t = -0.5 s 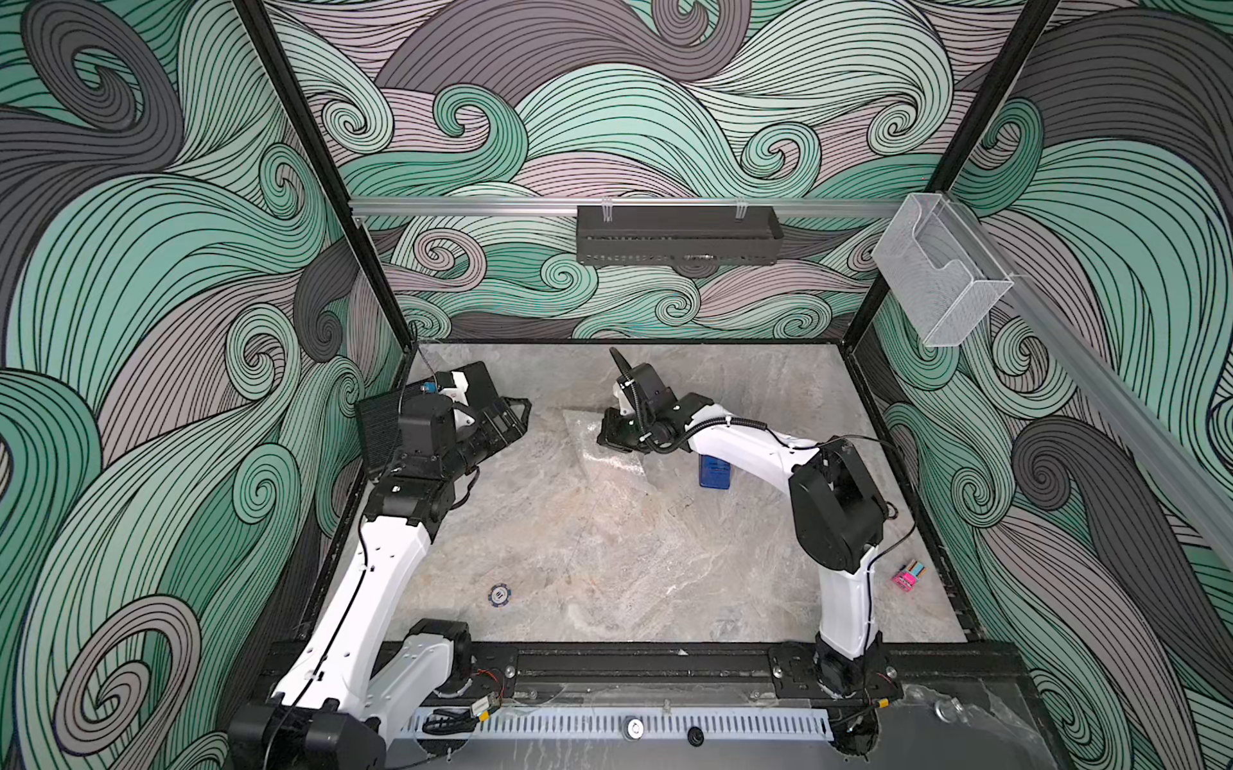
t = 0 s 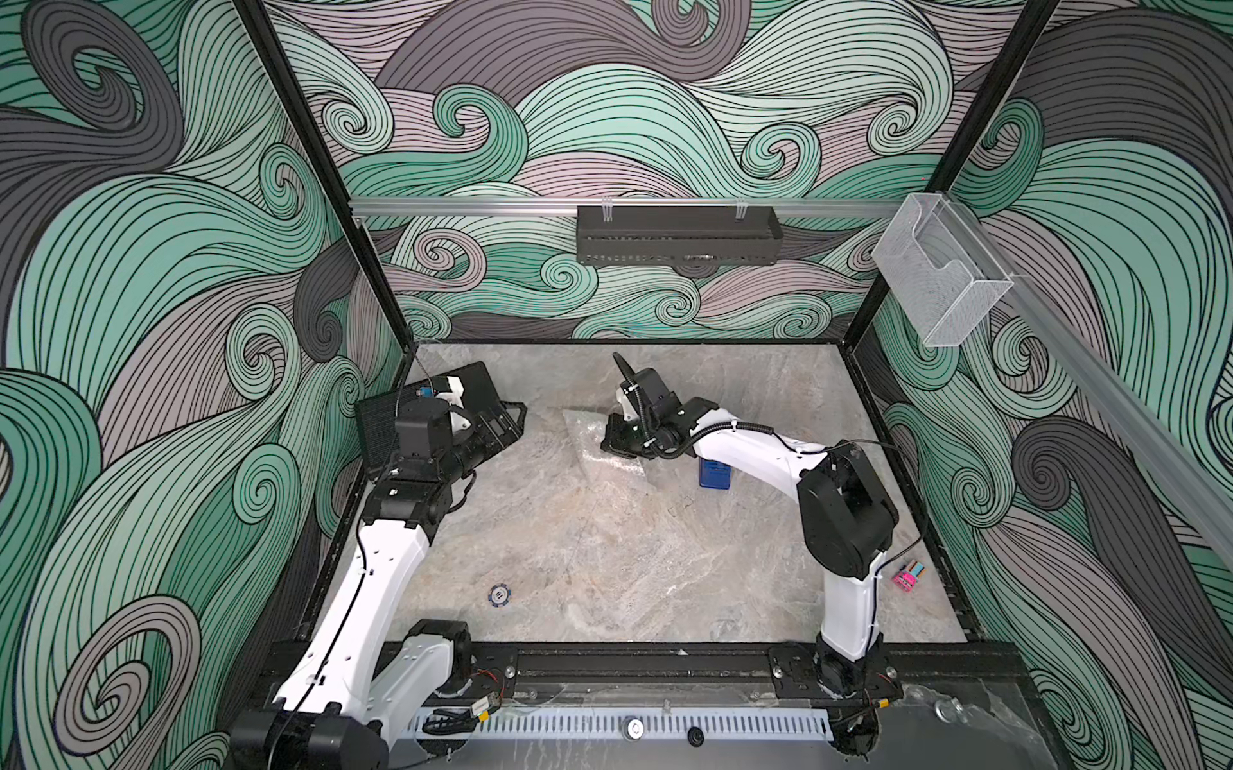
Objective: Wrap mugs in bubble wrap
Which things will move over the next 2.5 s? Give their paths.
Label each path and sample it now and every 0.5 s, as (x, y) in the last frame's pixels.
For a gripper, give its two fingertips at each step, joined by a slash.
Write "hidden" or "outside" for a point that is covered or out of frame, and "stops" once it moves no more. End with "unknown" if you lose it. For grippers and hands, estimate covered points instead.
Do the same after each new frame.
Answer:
robot's left gripper: (492, 429)/(523, 407) (486, 441)/(517, 417) (482, 442)/(513, 417) (433, 472)/(472, 445) (434, 465)/(477, 450) (443, 452)/(487, 442)
robot's right gripper: (602, 446)/(603, 446) (602, 453)/(603, 453) (605, 452)/(609, 452) (803, 423)/(856, 437) (771, 449)/(819, 453) (776, 436)/(823, 442)

